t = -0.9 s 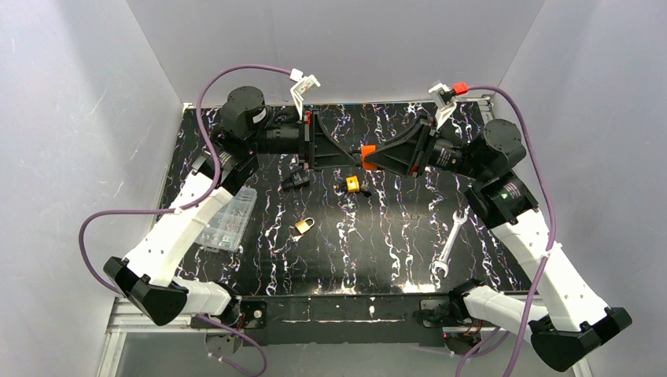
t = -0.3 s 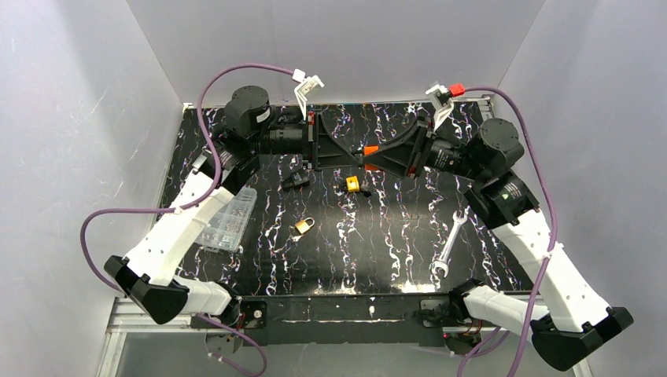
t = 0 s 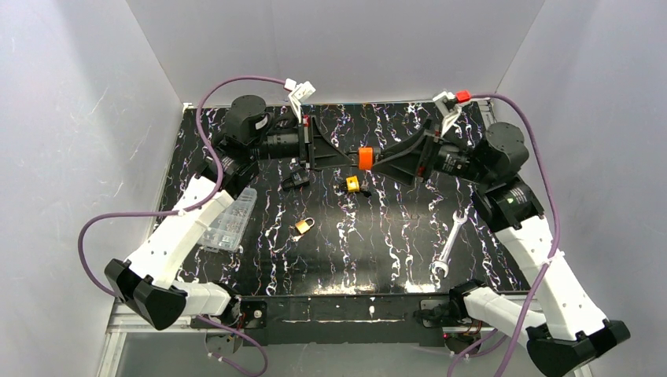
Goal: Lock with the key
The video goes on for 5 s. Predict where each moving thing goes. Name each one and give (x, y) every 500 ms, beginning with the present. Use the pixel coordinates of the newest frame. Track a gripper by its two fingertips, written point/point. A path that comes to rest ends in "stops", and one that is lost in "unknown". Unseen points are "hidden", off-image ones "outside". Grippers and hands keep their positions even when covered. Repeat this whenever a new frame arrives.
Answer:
orange and black padlock: (365, 158) (359, 157) (360, 155) (355, 162) (342, 171) (351, 238) (352, 242) (349, 239) stops
black-headed keys: hidden (381, 164) (381, 162) (384, 165) (385, 170) (363, 223) (368, 236) (367, 241) stops
left gripper: (353, 161)/(351, 158) (346, 161)/(344, 158) (349, 160)/(347, 157) (343, 166)/(341, 163) (330, 174)/(328, 171) (344, 238)/(343, 234) (345, 242)/(344, 235) (346, 224)/(348, 209) (348, 193)/(350, 177) (337, 177)/(337, 163) (329, 173)/(329, 160)
right gripper: (372, 168)/(377, 155) (386, 161)/(387, 155) (383, 159)/(384, 156) (385, 162)/(386, 158) (389, 167)/(390, 164) (364, 219)/(365, 215) (369, 230)/(371, 228) (367, 225)/(376, 225) (367, 205)/(381, 206) (380, 164)/(397, 173) (393, 156)/(411, 171)

